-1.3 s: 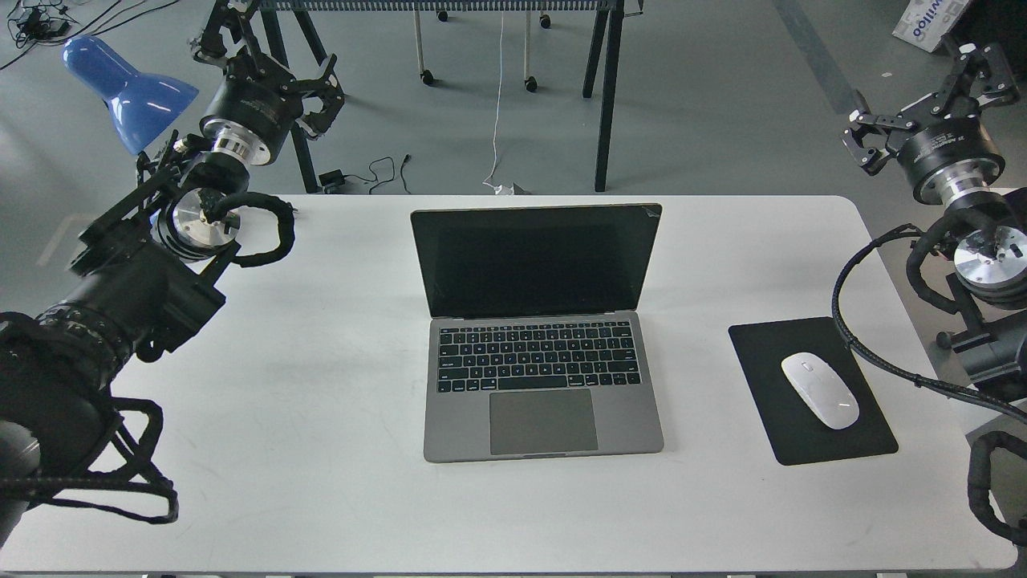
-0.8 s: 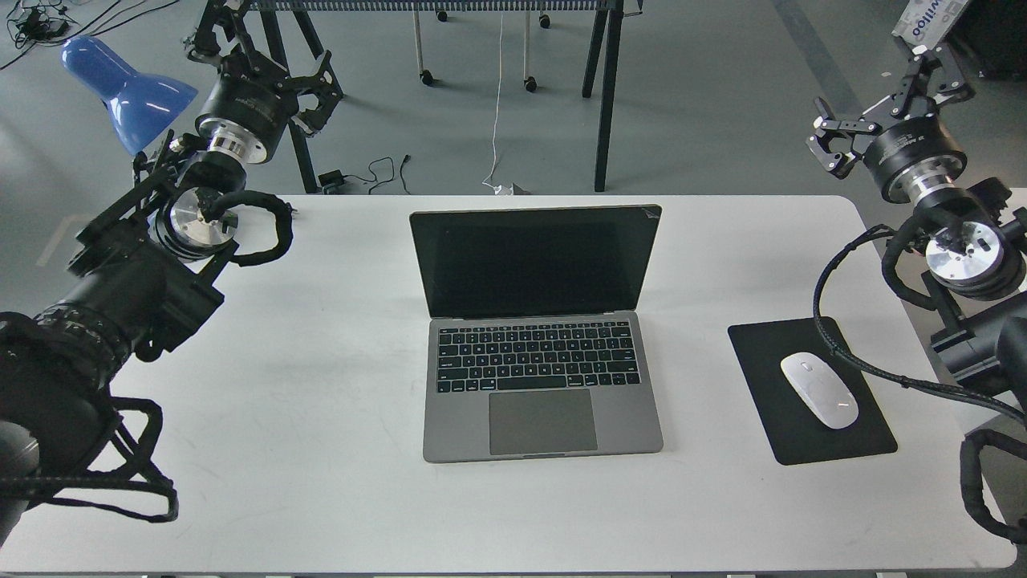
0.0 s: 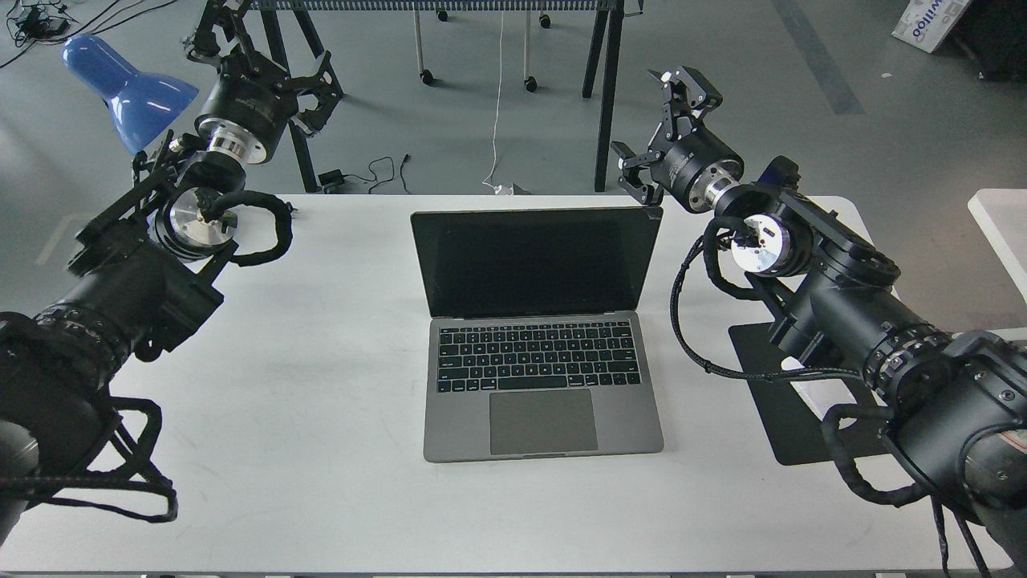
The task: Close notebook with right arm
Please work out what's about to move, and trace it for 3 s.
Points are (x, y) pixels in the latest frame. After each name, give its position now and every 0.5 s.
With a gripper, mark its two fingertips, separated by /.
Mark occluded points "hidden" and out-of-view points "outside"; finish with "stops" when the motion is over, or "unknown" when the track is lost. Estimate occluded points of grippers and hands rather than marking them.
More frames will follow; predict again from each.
gray laptop: (539, 334) (541, 356) (542, 383) stops
robot's right gripper: (655, 70)/(621, 134) (608, 117)/(583, 182) (614, 176)/(593, 242) (613, 259)/(600, 321) (604, 309)/(599, 368) (645, 206)/(622, 268) (812, 21)/(743, 83)

